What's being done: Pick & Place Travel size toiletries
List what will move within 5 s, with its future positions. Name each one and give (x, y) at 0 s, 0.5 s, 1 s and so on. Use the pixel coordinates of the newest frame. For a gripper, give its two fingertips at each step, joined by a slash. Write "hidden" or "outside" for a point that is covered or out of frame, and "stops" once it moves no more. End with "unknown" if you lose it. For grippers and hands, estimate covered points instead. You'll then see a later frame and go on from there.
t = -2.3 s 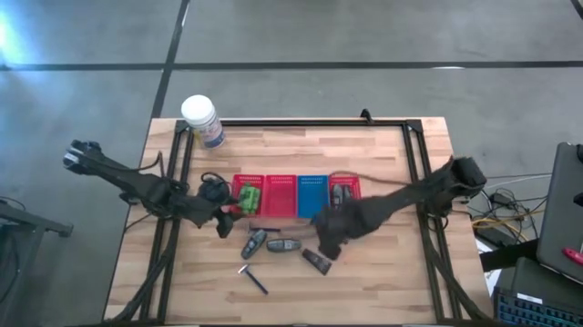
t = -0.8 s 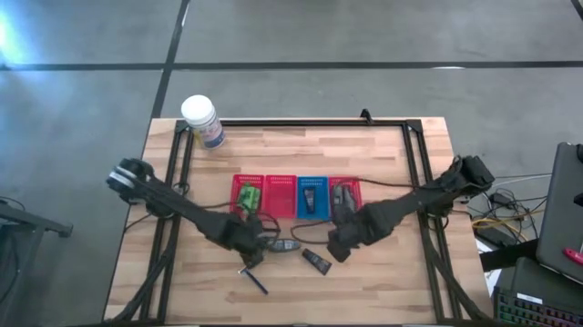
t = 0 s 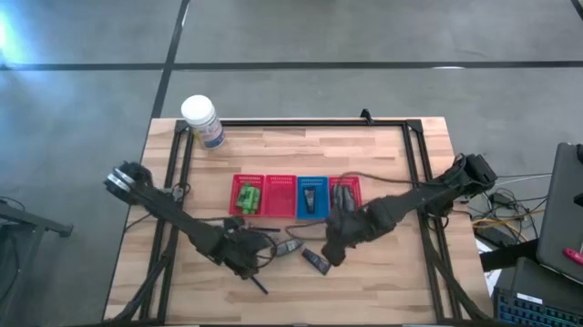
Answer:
red plastic basket: (280, 196) (281, 178) (282, 136) stops
small grey bottle: hidden (278, 229) (281, 223) (281, 221) hidden hidden hidden hidden hidden hidden (308, 216)
robot's left gripper: (255, 240)/(258, 249) (266, 206)/(268, 213) (268, 230)/(269, 239) (270, 224)/(279, 233) (272, 224)/(285, 233) (276, 219)/(288, 226) (276, 213)/(288, 221) (278, 216)/(286, 225) (280, 209)/(288, 220) (297, 210)/(302, 224) (307, 209)/(311, 224)
robot's right gripper: (327, 249)/(339, 234) (298, 214)/(308, 205) (312, 234)/(322, 219) (314, 235)/(326, 221) (318, 238)/(329, 222) (326, 246)/(336, 229) (326, 246)/(337, 229) (326, 245)/(338, 228) (332, 222)/(343, 211) (315, 215)/(322, 209) (311, 220)/(316, 214)

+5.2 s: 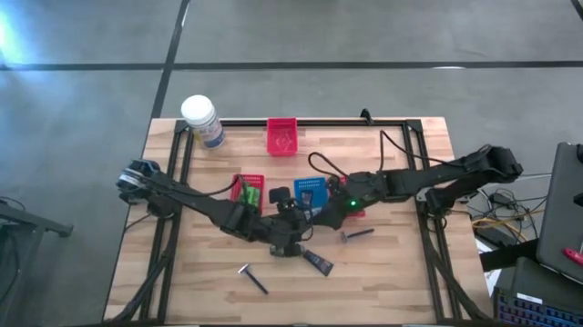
small grey bottle: (308, 216) (308, 216) (322, 207) (349, 190) hidden (351, 190) stops
small grey bottle: (287, 250) (287, 250) (287, 250) (287, 250) (287, 250) (287, 250) (287, 250) (287, 250) hidden (309, 223) (305, 223)
robot's left gripper: (307, 209)/(310, 224) (305, 209)/(309, 224) (302, 207)/(307, 227) (283, 205)/(291, 224) (276, 185)/(285, 203) (274, 214)/(276, 234) (284, 238)/(280, 257) (283, 241)/(282, 260) (283, 236)/(282, 249) (304, 214)/(306, 229) (309, 216)/(311, 230)
robot's right gripper: (307, 223)/(312, 217) (309, 222)/(313, 218) (317, 218)/(319, 216) (355, 188)/(359, 186) (349, 194)/(357, 189) (347, 204)/(362, 193) (350, 200)/(366, 187) (351, 201)/(367, 187) (353, 209)/(368, 200) (326, 220)/(333, 214) (326, 221)/(333, 217)

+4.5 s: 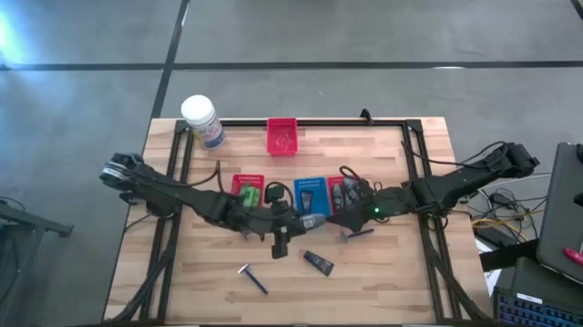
robot's right gripper: (326, 220)/(333, 214) (326, 221)/(333, 217) (324, 223)/(331, 219) (310, 230)/(318, 225) (310, 227)/(314, 225) (314, 221)/(314, 220) (316, 228)/(320, 225) (307, 225)/(317, 219) stops

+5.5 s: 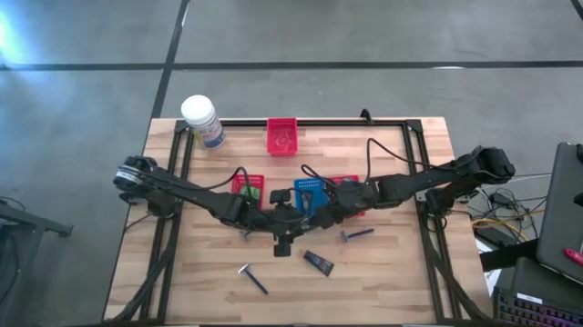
small grey bottle: (303, 223) (304, 223) (325, 210) (344, 202) (345, 206) stops
robot's left gripper: (302, 218)/(302, 232) (302, 215)/(303, 232) (288, 204)/(291, 223) (282, 202)/(286, 220) (277, 203)/(280, 222) (292, 231)/(287, 250) (313, 253)/(305, 269) (306, 246)/(299, 262) (267, 217)/(267, 234) (248, 218)/(246, 235) (242, 219)/(240, 236)
robot's right gripper: (307, 222)/(312, 221) (308, 222)/(311, 221) (338, 194)/(341, 193) (343, 198)/(348, 195) (342, 202)/(350, 196) (342, 205)/(359, 193) (361, 197)/(378, 187) (361, 202)/(378, 192) (329, 269)/(335, 248) (307, 272)/(314, 253) (310, 258)/(314, 249)

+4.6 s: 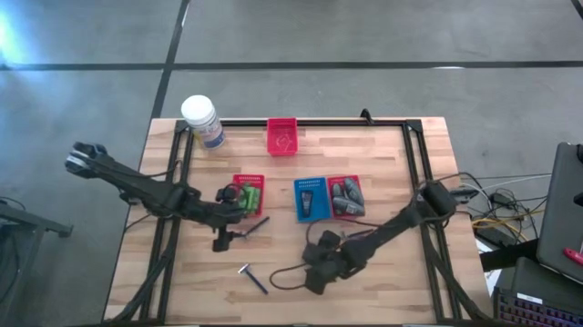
dark squeeze tube: hidden hidden (321, 192) (320, 196) (319, 201) stops
dark blue razor: (356, 234) hidden (356, 234) hidden hidden hidden hidden hidden hidden (292, 166) (282, 134)
robot's left gripper: (246, 218)/(245, 235) (242, 219)/(239, 236) (242, 215)/(240, 232) (241, 215)/(240, 232) (241, 213)/(240, 230) (243, 211)/(243, 228) (244, 211)/(244, 228) (244, 210)/(245, 226) (244, 209)/(245, 226) (244, 206)/(245, 223) (238, 190)/(241, 207)
robot's right gripper: (305, 270)/(312, 251) (311, 252)/(313, 247) (311, 187)/(315, 186) (308, 196)/(318, 192) (351, 255)/(351, 239) (357, 249)/(357, 237) (357, 243)/(355, 233) (357, 243)/(356, 241) (337, 247)/(337, 246) (288, 163)/(289, 162) (279, 127)/(280, 127)

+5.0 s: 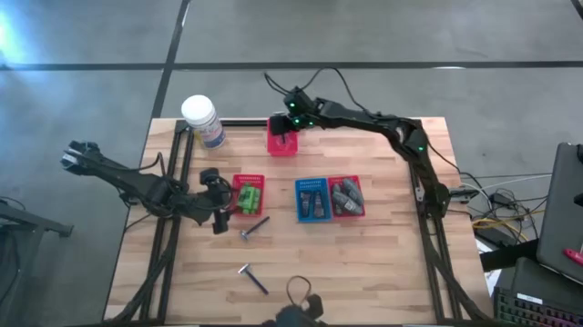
red plastic basket: (282, 136) (282, 136) (282, 137) (282, 138) (282, 138) (282, 139) (282, 141) (280, 146) (277, 161) (277, 174) (277, 188)
robot's right gripper: (279, 127)/(280, 127) (283, 134)/(285, 134) (283, 145)/(285, 145) (291, 165)/(291, 153) (282, 161)/(282, 148) (282, 157)/(282, 149) (285, 156)/(285, 154) (282, 161)/(282, 161) (282, 177)/(282, 177) (280, 190)/(280, 190) (282, 215)/(282, 214)

